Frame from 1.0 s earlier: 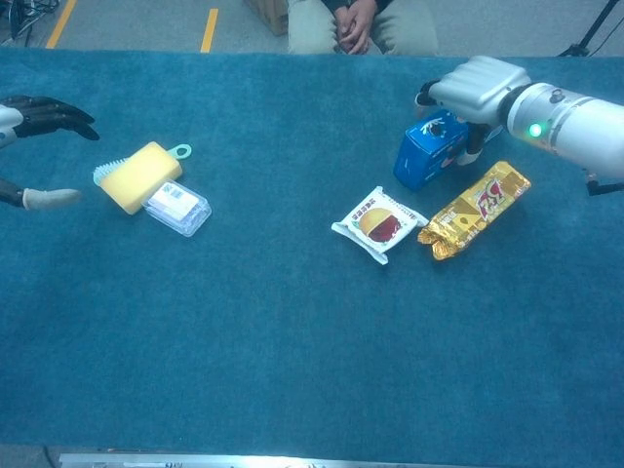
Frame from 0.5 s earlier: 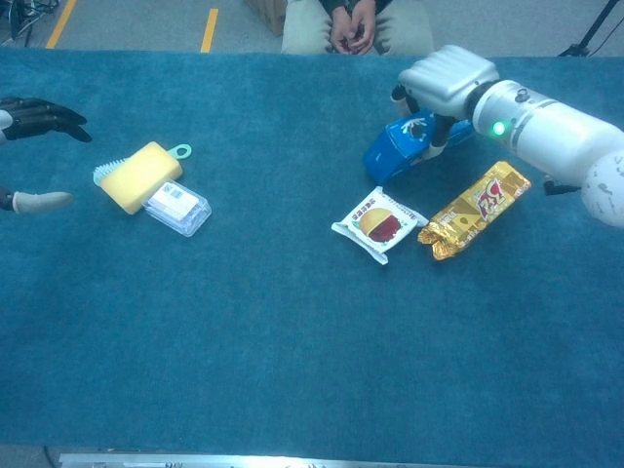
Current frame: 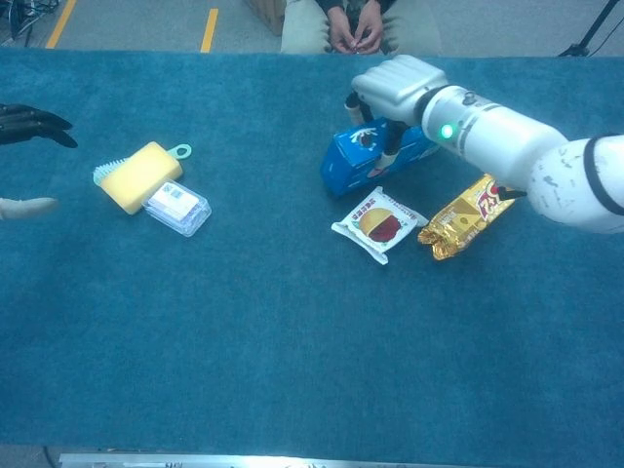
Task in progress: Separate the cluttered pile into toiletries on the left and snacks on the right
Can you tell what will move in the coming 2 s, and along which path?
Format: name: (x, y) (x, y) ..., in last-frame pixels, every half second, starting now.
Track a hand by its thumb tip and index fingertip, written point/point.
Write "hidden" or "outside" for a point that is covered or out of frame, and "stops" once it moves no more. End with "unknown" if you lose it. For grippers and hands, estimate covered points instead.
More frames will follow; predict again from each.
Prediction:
left robot hand: (57, 203)/(77, 146) (46, 200)/(66, 142) (8, 163)/(18, 103) outside outside
right robot hand: (377, 169)/(358, 123) (380, 169)/(331, 96) (467, 129)/(435, 35) (582, 126)/(575, 32) outside
human hand on the left: (352, 43)/(351, 52) (355, 40)/(354, 52) (364, 42)/(360, 52) (365, 44)/(359, 53) (367, 32)/(364, 45)
human hand on the right: (356, 40)/(357, 49) (359, 37)/(357, 48) (369, 40)/(368, 52) (367, 34)/(363, 52) (366, 20)/(359, 39)

